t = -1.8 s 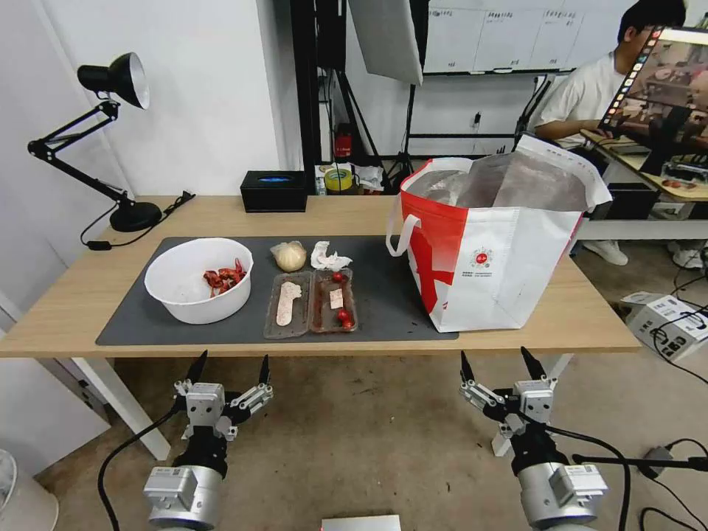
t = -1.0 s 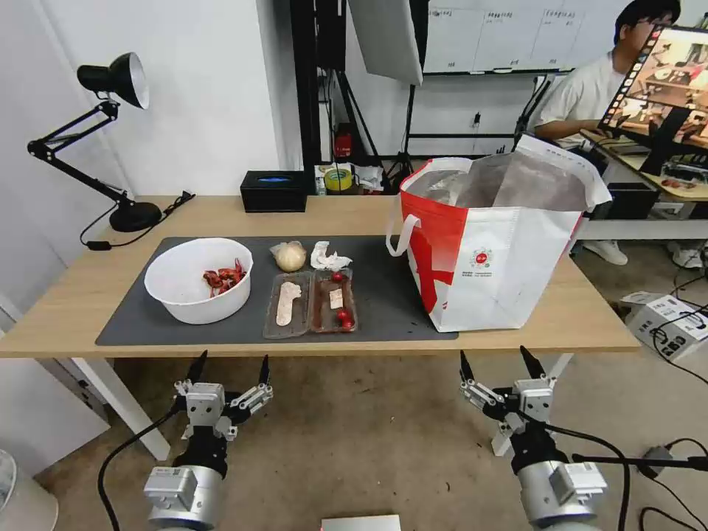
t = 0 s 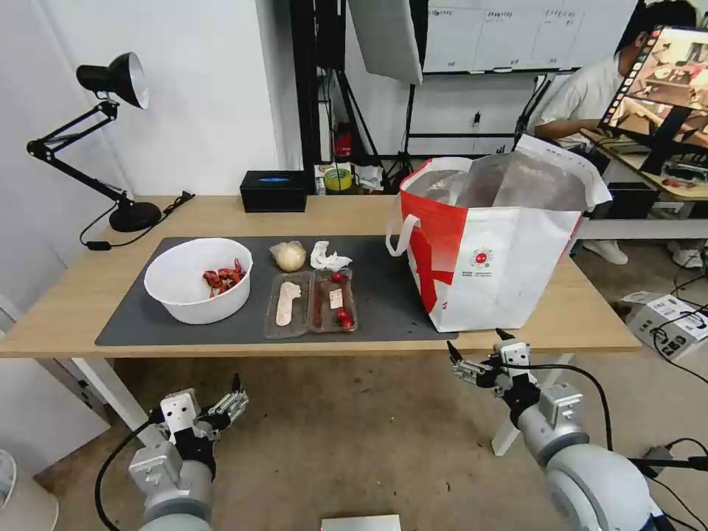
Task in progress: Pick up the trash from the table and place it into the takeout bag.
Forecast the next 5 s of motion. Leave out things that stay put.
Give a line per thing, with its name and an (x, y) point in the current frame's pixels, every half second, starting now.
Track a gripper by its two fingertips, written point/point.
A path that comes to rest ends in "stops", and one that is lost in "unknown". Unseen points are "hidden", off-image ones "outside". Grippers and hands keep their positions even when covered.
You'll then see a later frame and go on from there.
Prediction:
robot's left gripper: (181, 393)/(237, 375) (182, 383)/(237, 364) (193, 372)/(244, 350) (264, 349)/(285, 312) (297, 339)/(310, 301) (303, 336)/(319, 301) (307, 342)/(324, 309) (303, 339)/(321, 306) (302, 337)/(319, 304) (294, 330)/(309, 296) (294, 312)/(307, 278)
robot's right gripper: (499, 333)/(449, 344) (493, 336)/(444, 348) (488, 339)/(439, 350) (485, 335)/(436, 346) (484, 335)/(435, 346) (486, 338)/(437, 348) (486, 341)/(437, 351) (486, 345)/(437, 354) (484, 347)/(436, 356) (478, 351)/(431, 360) (477, 353)/(429, 362)

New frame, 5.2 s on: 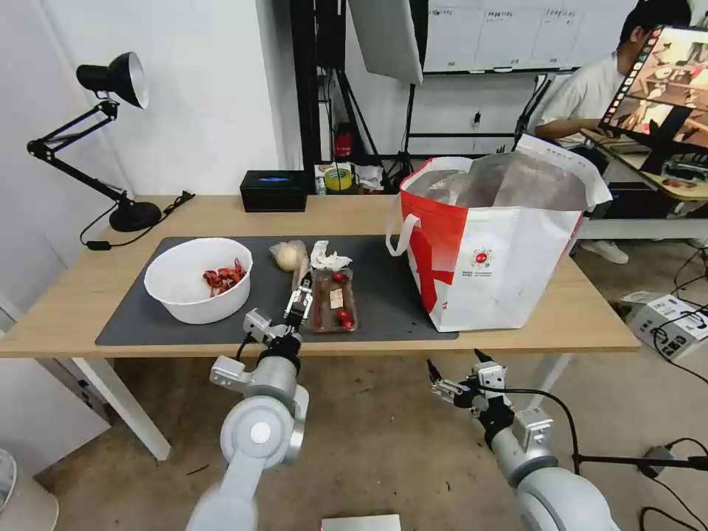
robot's left gripper: (297, 308)/(310, 274) (314, 301)/(328, 268) (308, 294)/(336, 272) (307, 285)/(341, 294) (325, 297)/(333, 303) (333, 310)/(333, 310) (328, 312)/(328, 312) stops
robot's right gripper: (477, 353)/(429, 363) (475, 355)/(427, 366) (479, 348)/(431, 358) (469, 337)/(423, 344) (458, 323)/(415, 327) (452, 319)/(410, 322) (422, 310)/(390, 302) (390, 287)/(364, 269) (374, 295)/(345, 276) (361, 298)/(330, 280) (353, 299)/(322, 282)

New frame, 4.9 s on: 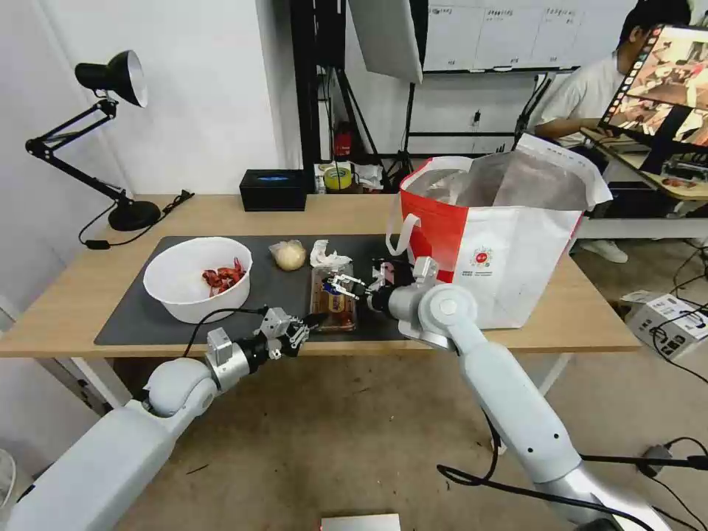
clear plastic clamshell food box: (333, 298) (333, 298) (333, 298) (332, 298) (328, 300) (328, 301) (328, 302) (334, 283) (382, 197) (435, 142) (465, 152)
robot's left gripper: (327, 314)/(327, 314) (327, 314)/(327, 315) (328, 315)/(328, 315) (329, 315)/(329, 315) (330, 314)/(330, 314) (329, 313)/(330, 313) (321, 316)/(322, 316) (281, 322)/(281, 322) (257, 344)/(273, 354) (244, 343)/(281, 368) (247, 343)/(286, 366)
robot's right gripper: (355, 298)/(324, 282) (349, 301)/(318, 285) (345, 300)/(314, 283) (342, 300)/(311, 284) (336, 302)/(314, 290) (330, 304)/(326, 302) (333, 300)/(333, 300) (324, 284)/(324, 284) (361, 175)/(361, 175) (454, 134)/(454, 134) (477, 144)/(476, 144)

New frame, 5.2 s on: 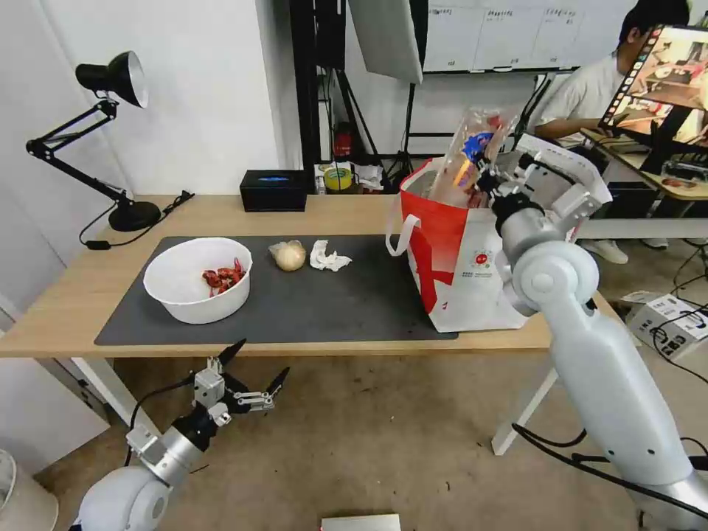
clear plastic clamshell food box: (469, 162) (465, 178) hidden hidden hidden hidden hidden hidden hidden hidden hidden
robot's left gripper: (249, 341)/(288, 365) (250, 337)/(289, 362) (247, 333)/(286, 357) (231, 326)/(273, 349) (204, 336)/(249, 353) (183, 357)/(230, 369) (189, 360)/(235, 371) (191, 362)/(237, 373) (197, 358)/(243, 370) (197, 354)/(243, 366) (199, 352)/(244, 364)
robot's right gripper: (479, 158)/(479, 158) (483, 175)/(470, 166) (480, 162)/(445, 145) (448, 179)/(400, 192) (459, 252)/(411, 271) (467, 336)/(419, 350) (456, 355)/(410, 368) (440, 341)/(395, 355) (393, 296)/(350, 317) (365, 260)/(324, 273) (347, 251)/(309, 258)

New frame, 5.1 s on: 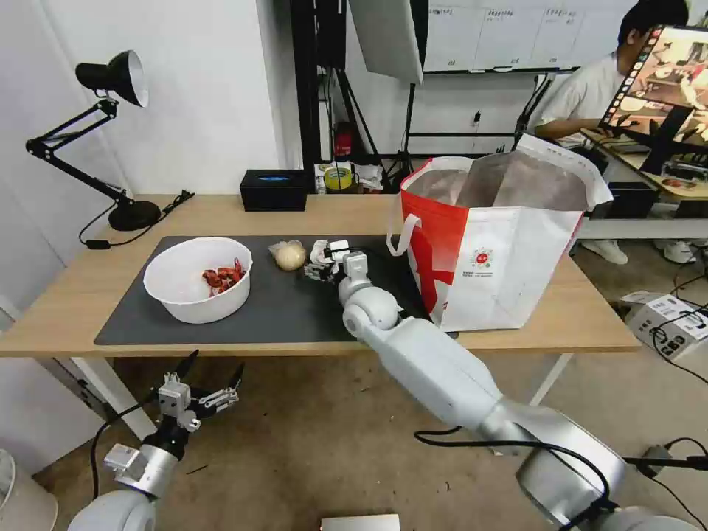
crumpled white tissue: (329, 258) (329, 258) (329, 258) (326, 256) (333, 252) (338, 248) (336, 241) (349, 209) (388, 159) hidden hidden
robot's right gripper: (346, 251)/(309, 259) (340, 249)/(304, 257) (345, 254)/(309, 263) (347, 254)/(311, 262) (339, 257)/(318, 261) (336, 255)/(335, 256) (334, 251)/(334, 251) (331, 231)/(331, 232) (408, 151)/(408, 151) (466, 148)/(456, 149) (480, 158)/(441, 159)

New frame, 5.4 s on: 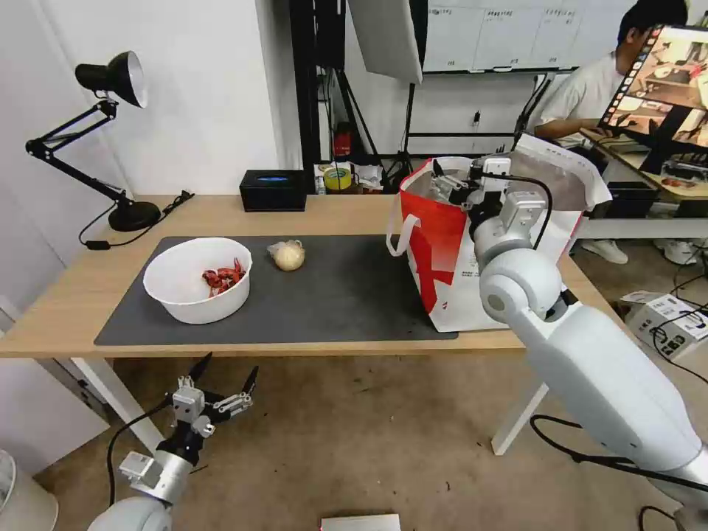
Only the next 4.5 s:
robot's right gripper: (489, 162)/(436, 163) (466, 158)/(413, 160) (420, 215)/(372, 230) (442, 287)/(395, 302) (454, 333)/(409, 344) (451, 353)/(406, 362) (441, 340)/(396, 353) (386, 299)/(344, 317) (341, 255)/(301, 273) (317, 237)/(280, 252)

